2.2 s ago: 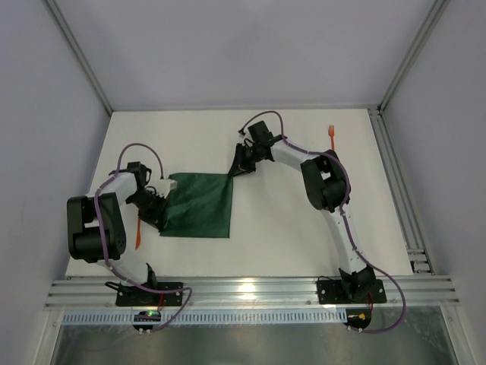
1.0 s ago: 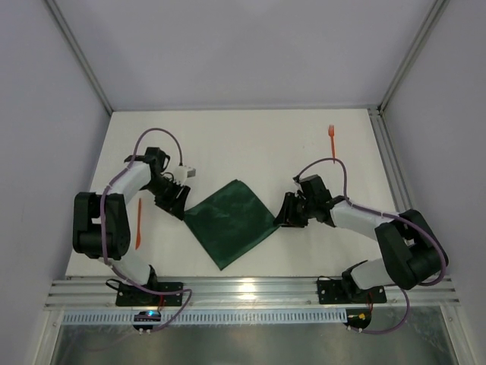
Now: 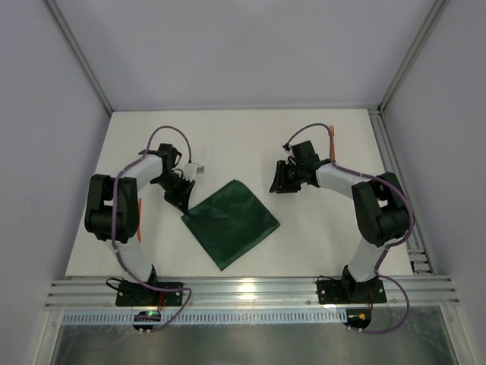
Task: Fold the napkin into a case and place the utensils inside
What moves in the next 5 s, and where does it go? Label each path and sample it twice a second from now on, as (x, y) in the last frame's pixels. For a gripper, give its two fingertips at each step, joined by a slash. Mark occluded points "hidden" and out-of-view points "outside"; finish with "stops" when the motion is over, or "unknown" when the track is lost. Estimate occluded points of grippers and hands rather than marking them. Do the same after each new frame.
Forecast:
robot's left gripper: (187, 212)/(187, 212) (181, 220)/(181, 220) (177, 226)/(179, 227) (171, 220)/(178, 225) (169, 232)/(174, 236) (175, 211)/(178, 213) (172, 197)/(176, 200) (183, 199)/(190, 203) (186, 206)/(186, 206) stops
robot's right gripper: (270, 191)/(276, 192) (265, 195)/(270, 196) (256, 192)/(262, 192) (252, 202)/(258, 201) (259, 213)/(264, 212) (260, 190)/(266, 189) (251, 173)/(253, 173) (241, 180)/(244, 179) (239, 182)/(242, 180) (238, 180)/(242, 178) (234, 184)/(238, 181)

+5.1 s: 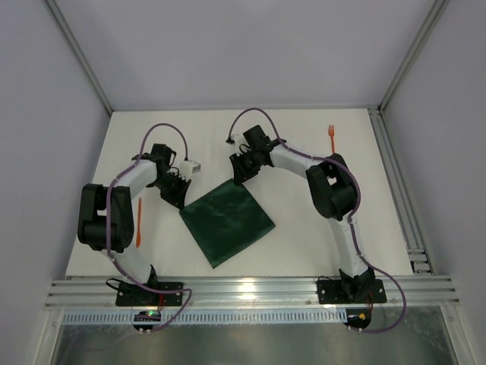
robot's left gripper: (183, 208)/(183, 208) (183, 209)/(183, 209) (183, 209)/(183, 209) (182, 210)/(184, 211) (172, 205)/(179, 209) (170, 211)/(177, 215) (170, 213)/(177, 217) (172, 212)/(179, 216) (172, 210)/(181, 216) (176, 212)/(184, 217) (177, 210)/(185, 215)
robot's right gripper: (234, 184)/(238, 182) (236, 183)/(236, 183) (235, 181)/(235, 181) (234, 187)/(234, 187) (220, 230)/(220, 230) (208, 258)/(208, 258) (209, 262)/(211, 259) (213, 255)/(218, 249) (266, 220)/(269, 218) (274, 221)/(277, 212) (269, 231)/(266, 221)

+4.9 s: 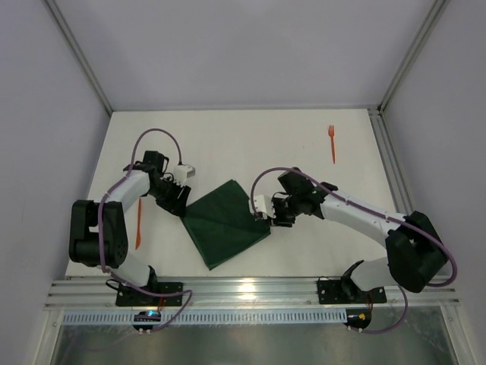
robot's left gripper: (177, 210)/(185, 215) (177, 211)/(185, 216) (178, 213)/(185, 218) (180, 216)/(182, 217) (180, 219)/(180, 219) (177, 221)/(177, 221) (174, 213)/(179, 218) (182, 215)/(189, 221) (183, 221)/(183, 221) stops
robot's right gripper: (271, 226)/(269, 216) (270, 236)/(267, 227) (269, 237)/(266, 230) (269, 234)/(268, 232) (269, 228)/(269, 228) (270, 219)/(270, 219) (269, 220)/(269, 220) (268, 218)/(268, 218) (271, 215)/(271, 215) (276, 207)/(283, 197) (272, 209)/(286, 211)

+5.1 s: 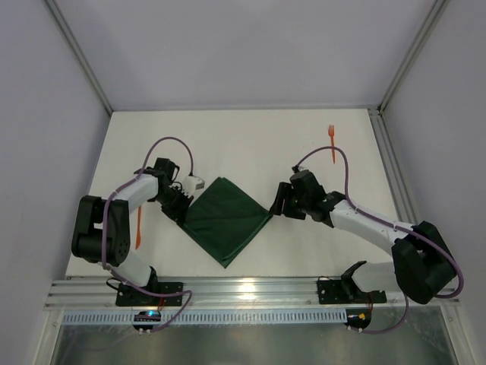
robot's left gripper: (183, 222)/(184, 223) (183, 222)/(184, 223) (183, 222)/(184, 223) (181, 222)/(184, 224) (178, 216)/(185, 223) (183, 218)/(184, 219) (181, 226)/(182, 227) (181, 227)/(182, 228) (181, 227)/(182, 228) (179, 226)/(181, 229) (172, 219)/(178, 226)
robot's right gripper: (271, 211)/(284, 214) (268, 216)/(276, 218) (269, 212)/(269, 212) (270, 211)/(272, 211) (273, 203)/(282, 204) (262, 209)/(262, 209) (264, 213)/(264, 213) (257, 212)/(257, 212) (259, 213)/(259, 213) (260, 208)/(261, 208) (228, 256)/(231, 246)

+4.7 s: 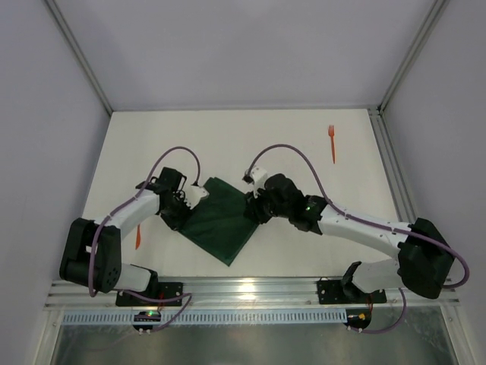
robot's left gripper: (177, 224)/(181, 229) (168, 218)/(175, 225) (163, 219)/(171, 225) (165, 219)/(172, 225) (167, 223)/(174, 229) (168, 225)/(174, 231) (168, 225)/(174, 231) (168, 224)/(174, 230) (168, 225)/(174, 231) (169, 226)/(175, 232) (183, 214)/(189, 225)
robot's right gripper: (245, 214)/(249, 210) (225, 261)/(227, 252) (227, 261)/(229, 254) (230, 260)/(231, 259) (228, 259)/(228, 259) (224, 264)/(224, 263) (223, 262)/(228, 249) (264, 213)/(277, 211) (264, 215)/(272, 215) (265, 214)/(265, 214) (253, 181)/(253, 182)

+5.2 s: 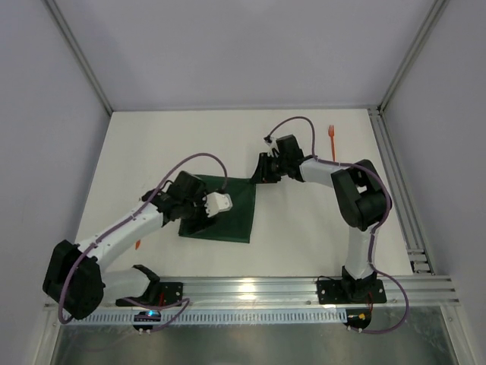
dark green cloth napkin: (219, 208) (219, 209) (219, 208) (219, 209) (218, 209) (219, 209) (217, 211) (214, 214) (212, 217) (209, 220) (207, 223)
robot's left gripper: (200, 213)/(205, 229) (215, 224)/(213, 244) (216, 232)/(216, 233) (213, 235)/(213, 235) (215, 230)/(215, 230) (216, 231)/(216, 231) (216, 231)/(216, 231) (215, 233)/(216, 234) (211, 218)/(214, 240) (215, 208)/(223, 233) (211, 212)/(221, 235)
robot's right gripper: (250, 182)/(254, 183) (255, 188)/(263, 188) (263, 192)/(271, 191) (265, 219)/(270, 207) (260, 253)/(258, 234) (251, 247)/(250, 227) (245, 240)/(245, 229) (241, 228)/(241, 228) (236, 224)/(236, 224) (233, 224)/(233, 224) (228, 224)/(228, 224)

